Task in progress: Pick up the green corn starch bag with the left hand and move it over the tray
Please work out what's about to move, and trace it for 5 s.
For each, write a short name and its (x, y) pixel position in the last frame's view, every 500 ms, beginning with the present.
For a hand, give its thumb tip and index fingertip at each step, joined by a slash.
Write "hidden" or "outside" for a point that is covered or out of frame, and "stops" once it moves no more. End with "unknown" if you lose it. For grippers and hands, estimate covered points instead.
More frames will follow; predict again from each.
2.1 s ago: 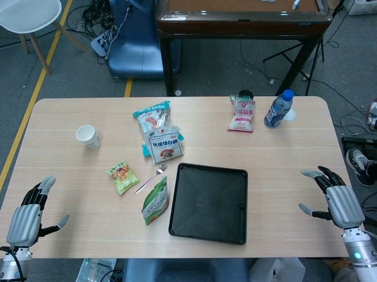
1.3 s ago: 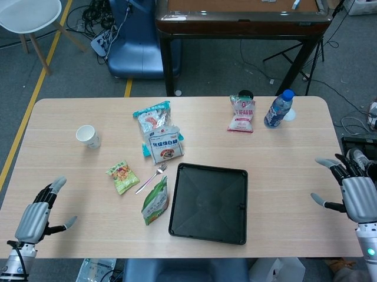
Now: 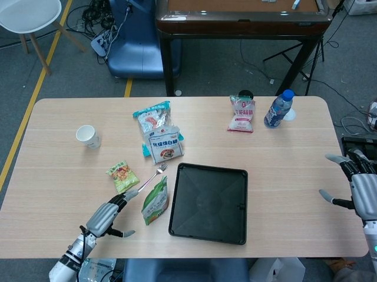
green corn starch bag: (156, 202) (156, 202) (156, 202) (157, 204) (150, 205) (152, 202) (163, 204) (167, 205) (164, 205) (159, 202) (157, 200)
left robot hand: (134, 231)/(138, 192) (150, 226)/(153, 189) (161, 219)/(160, 187) (160, 221)/(161, 194) (154, 216)/(157, 194) (157, 212)/(162, 194) (167, 211)/(173, 197) (165, 208)/(171, 195) (156, 205)/(161, 191) (152, 202)/(154, 192) (149, 200)/(152, 191)
right robot hand: (319, 190)/(325, 156) (323, 191)/(330, 157) (325, 192)/(333, 157) (326, 192)/(333, 157) (325, 191)/(332, 156) (325, 190)/(333, 155) (326, 191)/(334, 156) (328, 192)/(337, 157) stops

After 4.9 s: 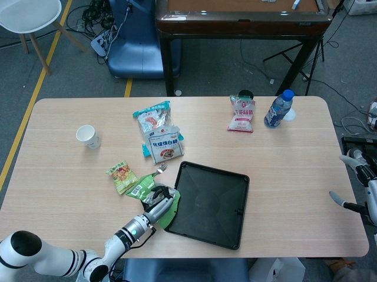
green corn starch bag: (155, 199) (162, 201) (158, 200) (162, 200) (163, 197) (158, 189) (155, 189) (161, 195) (166, 196) stops
left robot hand: (148, 200)/(151, 191) (154, 201)/(156, 191) (151, 200)/(153, 191) (154, 200)/(156, 187) (158, 198)/(162, 183) (161, 195)/(167, 179) (160, 197)/(164, 178) (165, 204)/(169, 186) (168, 206)/(174, 188) (169, 207)/(174, 189) (168, 210)/(183, 179)

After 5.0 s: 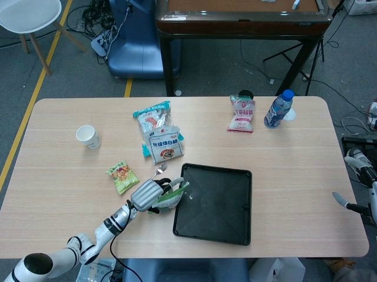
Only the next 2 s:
left robot hand: (168, 210)/(183, 179) (161, 215)/(174, 179) (156, 218)/(170, 184) (152, 218)/(166, 185) (146, 214)/(160, 181)

